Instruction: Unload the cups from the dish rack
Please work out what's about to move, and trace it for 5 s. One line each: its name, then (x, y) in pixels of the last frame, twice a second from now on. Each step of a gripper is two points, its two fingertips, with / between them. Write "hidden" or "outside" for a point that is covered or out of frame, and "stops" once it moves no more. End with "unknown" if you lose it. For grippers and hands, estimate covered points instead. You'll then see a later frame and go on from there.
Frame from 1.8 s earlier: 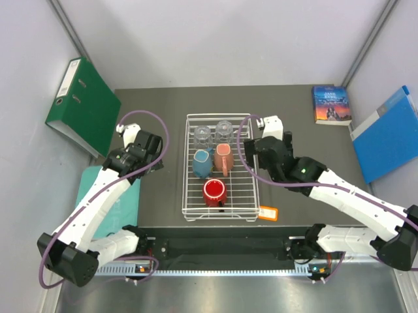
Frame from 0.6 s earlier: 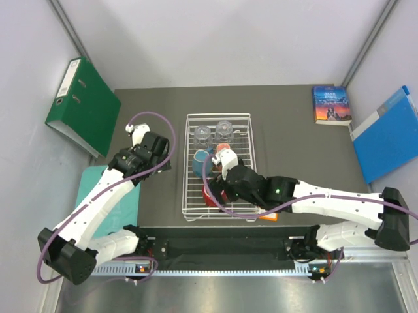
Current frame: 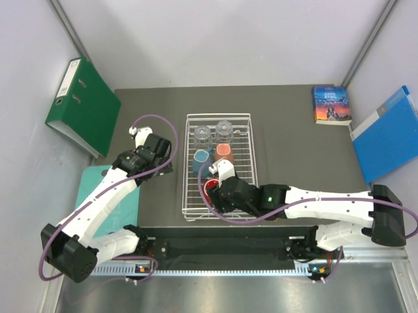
red mug: (214, 193) (211, 193) (208, 192) (207, 193) (203, 201) (201, 203) (201, 203) (204, 202) (204, 190) (204, 179) (216, 143)
salmon pink mug: (223, 158) (223, 158) (223, 158) (224, 159) (225, 170) (223, 173) (222, 173) (221, 174) (220, 175) hidden (220, 175)
blue mug: (202, 163) (202, 163) (202, 163) (202, 164) (200, 173) (199, 177) stops
white wire dish rack: (220, 168) (220, 168) (220, 168) (220, 169) (221, 177) stops
clear glass: (202, 137) (202, 137) (202, 137) (202, 138) (201, 150) (201, 154) stops
clear glass: (224, 132) (224, 132) (224, 132) (224, 133) (225, 146) (225, 150) stops
robot's left gripper: (140, 173)/(164, 167) (140, 175)/(164, 169) (140, 176)/(164, 170) (142, 177)/(165, 171) (142, 178)/(166, 172) (143, 178)/(167, 172) (145, 178)/(169, 172) (145, 178)/(168, 172) (145, 175)/(168, 169) (144, 172)/(168, 166) (142, 155)/(166, 146)
robot's right gripper: (212, 203)/(225, 193) (207, 202)/(219, 195) (205, 203)/(222, 194) (206, 205)/(221, 196) (209, 218)/(220, 210) (209, 217)/(222, 208) (211, 218)/(218, 212) (213, 217)/(214, 216) (215, 202)/(216, 201) (218, 197)/(219, 196) (222, 160)/(223, 160)

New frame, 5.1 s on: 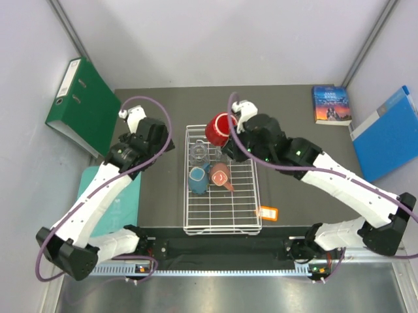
red mug: (220, 129) (217, 108) (212, 110) (210, 110) (206, 112) (202, 111) (194, 111) (161, 86) (158, 126) (160, 131) (159, 131)
robot's left gripper: (142, 151)/(166, 141) (173, 123)/(190, 117) (177, 111)/(192, 104) (183, 107)/(195, 102) (201, 112)/(207, 109) (208, 111)/(208, 111) (202, 109)/(203, 109) (166, 75)/(167, 74) (166, 125)/(168, 124) (167, 130)/(169, 130) (162, 132)/(171, 129)
robot's right gripper: (224, 149)/(225, 149) (216, 127)/(216, 127) (213, 129)/(213, 129) (210, 128)/(211, 128) (208, 130)/(208, 130) (206, 132)/(206, 132) (208, 134)/(208, 133) (219, 117)/(235, 118) (236, 130)/(258, 131) (237, 131)/(259, 132) (236, 134)/(258, 134)

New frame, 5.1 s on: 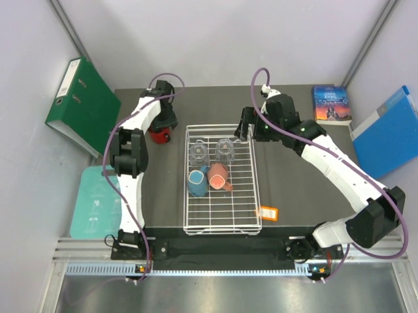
salmon pink mug: (219, 177) (219, 177) (219, 177) (219, 177) (219, 177) (219, 176) (220, 175) (225, 176) (234, 182) (228, 198) (227, 200)
blue mug: (197, 183) (197, 183) (197, 183) (197, 183) (197, 183) (197, 183) (197, 183) (197, 183) (198, 186) (200, 194) (200, 197)
robot's left gripper: (159, 133)/(172, 129) (146, 111)/(166, 101) (148, 122)/(170, 111) (143, 133)/(164, 121) (143, 142)/(164, 130) (143, 144)/(164, 132) (144, 144)/(164, 132) (144, 143)/(164, 131) (147, 141)/(166, 129) stops
robot's right gripper: (236, 133)/(258, 134) (240, 151)/(263, 147) (249, 190)/(266, 181) (236, 202)/(251, 190) (224, 205)/(236, 191) (221, 196)/(232, 185) (227, 188)/(227, 188) (231, 188)/(231, 187) (232, 181)/(233, 180) (232, 182)/(232, 182) (233, 184)/(234, 184)

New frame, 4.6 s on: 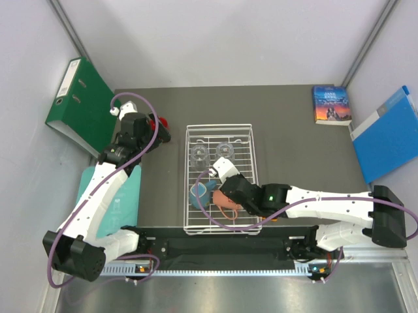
salmon pink mug: (227, 200) (227, 200) (227, 200) (227, 200) (227, 200) (226, 200) (225, 198) (223, 197) (228, 190) (233, 165) (232, 138)
blue mug: (201, 195) (200, 197) (200, 199) (200, 200) (200, 200) (200, 200) (199, 202) stops
robot's left gripper: (148, 144)/(168, 132) (148, 144)/(168, 132) (150, 144)/(170, 133) (155, 148)/(174, 136) (155, 148)/(175, 137) (157, 151)/(177, 140) (157, 152)/(177, 142) (157, 153)/(177, 142) (158, 153)/(177, 142) (163, 148)/(181, 137) (172, 129)/(190, 119)
robot's right gripper: (232, 182)/(232, 182) (231, 185)/(233, 183) (225, 188)/(231, 181) (232, 190)/(245, 180) (233, 200)/(246, 191) (230, 204)/(242, 197) (226, 198)/(233, 194) (223, 198)/(227, 197) (228, 194)/(229, 193) (232, 164)/(232, 164) (229, 148)/(229, 148)

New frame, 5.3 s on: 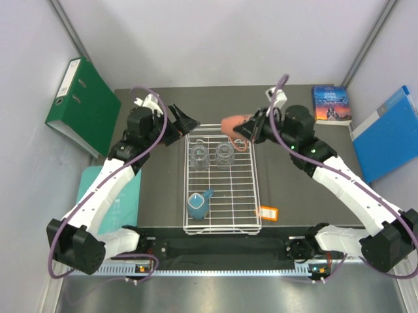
salmon pink mug: (236, 128) (223, 118) (219, 117) (219, 111) (221, 117) (227, 132) (234, 152) (239, 169) (237, 179) (238, 173) (237, 171)
robot's left gripper: (184, 132)/(199, 123) (207, 125)/(217, 121) (218, 130)/(226, 129) (222, 127)/(222, 127) (220, 131)/(222, 130) (215, 144)/(218, 144) (221, 160)/(225, 161) (224, 174)/(227, 176) (222, 184)/(225, 186) (222, 177)/(225, 179) (214, 170)/(227, 178)
robot's right gripper: (235, 128)/(235, 128) (224, 116)/(225, 116) (221, 115)/(222, 115) (222, 111)/(222, 111) (221, 115)/(222, 115) (225, 128)/(235, 127) (245, 128)/(263, 128) (256, 129)/(276, 129) (258, 137)/(278, 136) stops

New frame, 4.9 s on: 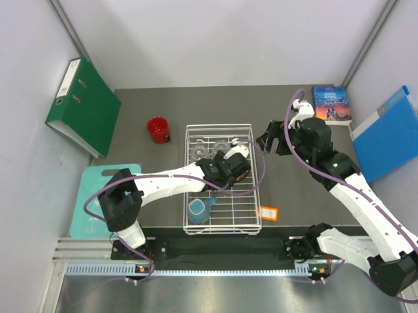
salmon pink mug: (238, 171) (234, 171) (233, 171) (233, 171) (233, 171) (233, 171) (233, 172) (234, 174) (237, 177) (239, 181) (239, 182)
robot's left gripper: (215, 171)/(227, 179) (216, 162)/(234, 172) (223, 166)/(241, 176) (194, 142)/(219, 144) (168, 144)/(194, 140) (168, 149)/(193, 145) (166, 152)/(191, 148) (166, 153)/(191, 149) (167, 153)/(192, 149) stops
robot's right gripper: (258, 139)/(278, 138) (258, 140)/(278, 139) (258, 142)/(278, 141) (258, 152)/(279, 149) (233, 176)/(252, 166) (224, 169)/(244, 160) (221, 167)/(241, 158) (221, 171)/(240, 163) (226, 172)/(241, 165) (227, 175)/(245, 168) (227, 180)/(247, 172)

